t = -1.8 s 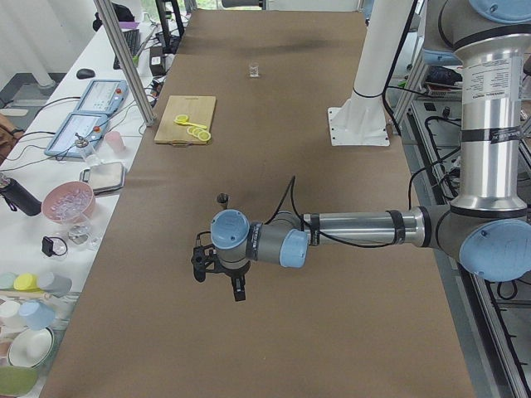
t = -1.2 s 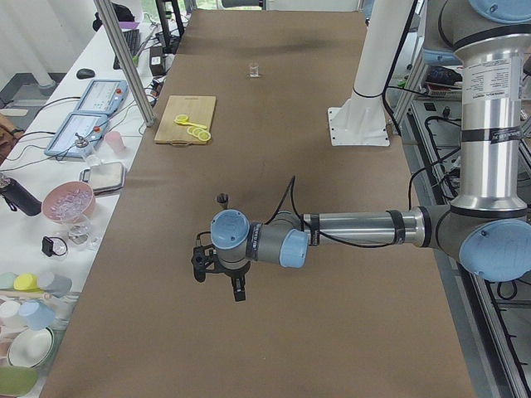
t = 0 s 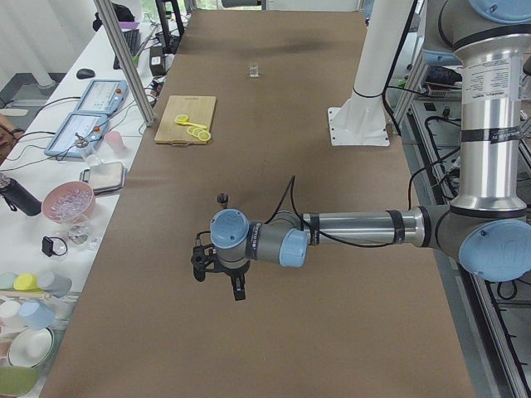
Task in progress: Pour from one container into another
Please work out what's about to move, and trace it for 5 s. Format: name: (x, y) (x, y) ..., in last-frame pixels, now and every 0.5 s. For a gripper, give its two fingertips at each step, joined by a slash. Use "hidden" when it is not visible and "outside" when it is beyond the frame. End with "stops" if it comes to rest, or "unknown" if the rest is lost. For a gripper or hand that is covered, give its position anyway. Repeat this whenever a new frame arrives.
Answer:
robot's left gripper: (240, 293)/(238, 264) (239, 291)/(237, 262) (236, 289)/(233, 260) (235, 277)/(228, 250) (233, 252)/(222, 226) (238, 226)/(228, 203) (243, 221)/(231, 200) (242, 223)/(228, 205) (243, 211)/(227, 193) (244, 198)/(232, 179) (249, 192)/(239, 173)
robot's right gripper: (260, 7)/(260, 0) (258, 7)/outside (256, 7)/(254, 0) (255, 9)/(252, 2) (254, 12)/(249, 6) (256, 14)/(249, 8) (259, 17)/(249, 10) (262, 26)/(250, 19) (268, 36)/(255, 30) (264, 43)/(250, 39) (259, 48)/(245, 45)

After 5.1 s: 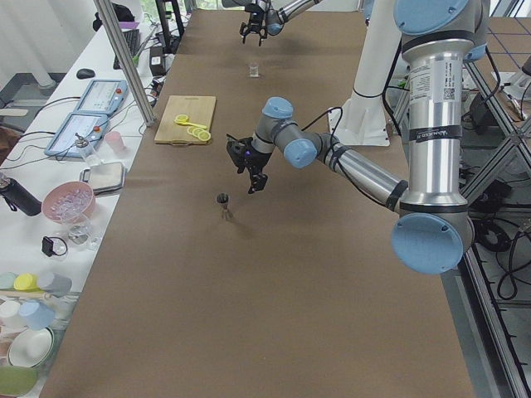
robot's left gripper: (250, 193)/(240, 174) (252, 193)/(244, 175) (254, 192)/(246, 175) (248, 197)/(242, 179) (242, 201)/(237, 183) (241, 202)/(237, 185) (240, 207)/(235, 190) (233, 207)/(228, 190) (228, 209)/(223, 192) (228, 215)/(222, 199) (227, 219)/(221, 202)
robot's right gripper: (260, 48)/(245, 46) (260, 46)/(245, 44) (262, 44)/(247, 42) (265, 45)/(250, 44) (264, 47)/(249, 45) (266, 54)/(251, 53) (264, 60)/(249, 60) (263, 62)/(248, 61) (263, 65)/(249, 65) (263, 70)/(248, 69) (263, 72)/(248, 72)

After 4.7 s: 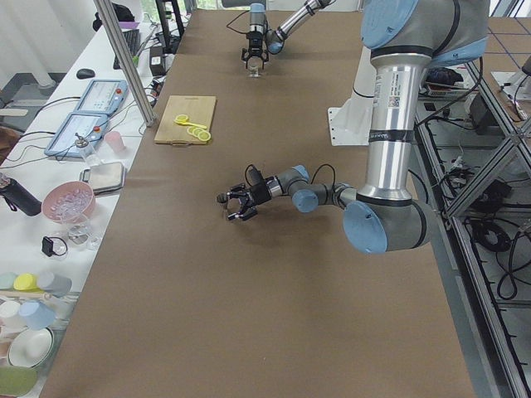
steel jigger: (225, 206) (225, 206) (225, 206) (225, 206) (225, 207) (225, 207) (221, 198) (218, 177) (214, 155) (221, 127) (229, 108)
robot's left gripper: (228, 218)/(222, 201) (227, 218)/(221, 202) (224, 215)/(220, 202) (223, 213)/(219, 203) (222, 214)/(219, 205) (221, 214)/(219, 207) (216, 203)/(215, 199) (210, 185)/(210, 181) (211, 157)/(211, 153) (216, 122)/(218, 119) (224, 111)/(227, 108)

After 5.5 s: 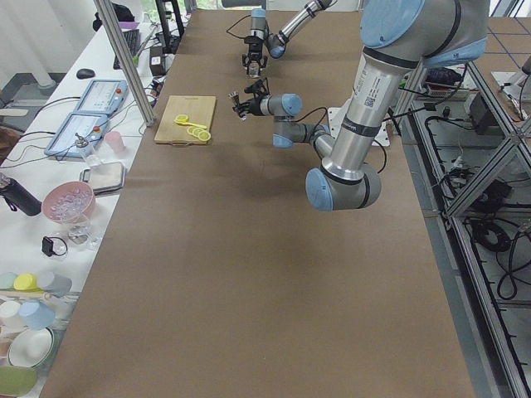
steel jigger: (239, 106) (245, 100) (251, 93) (256, 88) (260, 85) (263, 82) (264, 80) stops
small clear glass cup: (254, 70) (253, 69) (253, 68) (251, 65) (249, 60) (248, 58) (249, 54) (252, 48) (256, 47) stops
robot's left gripper: (234, 110)/(237, 108) (241, 108)/(244, 105) (246, 95)/(250, 94) (256, 89)/(260, 88) (259, 85)/(263, 84) (260, 81)/(264, 81) (263, 79)/(267, 78) stops
robot's right gripper: (260, 77)/(249, 76) (259, 77)/(250, 77) (258, 77)/(250, 76) (255, 71)/(247, 71) (253, 67)/(245, 66) (253, 65)/(245, 64) (252, 60)/(243, 58) (257, 55)/(248, 53) (260, 56)/(251, 54) (266, 57)/(257, 55) (267, 57)/(257, 55)

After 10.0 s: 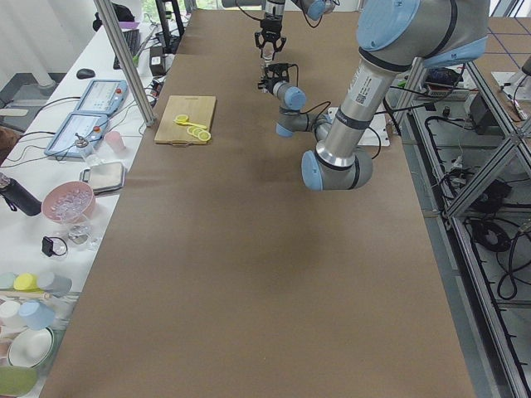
robot's right gripper: (273, 62)/(263, 60) (273, 61)/(264, 59) (273, 61)/(263, 59) (272, 62)/(263, 60) (271, 62)/(261, 59) (273, 60)/(264, 58) (275, 58)/(265, 56) (275, 58)/(265, 56) (277, 59)/(267, 57) (277, 56)/(267, 53) (272, 52)/(262, 49)

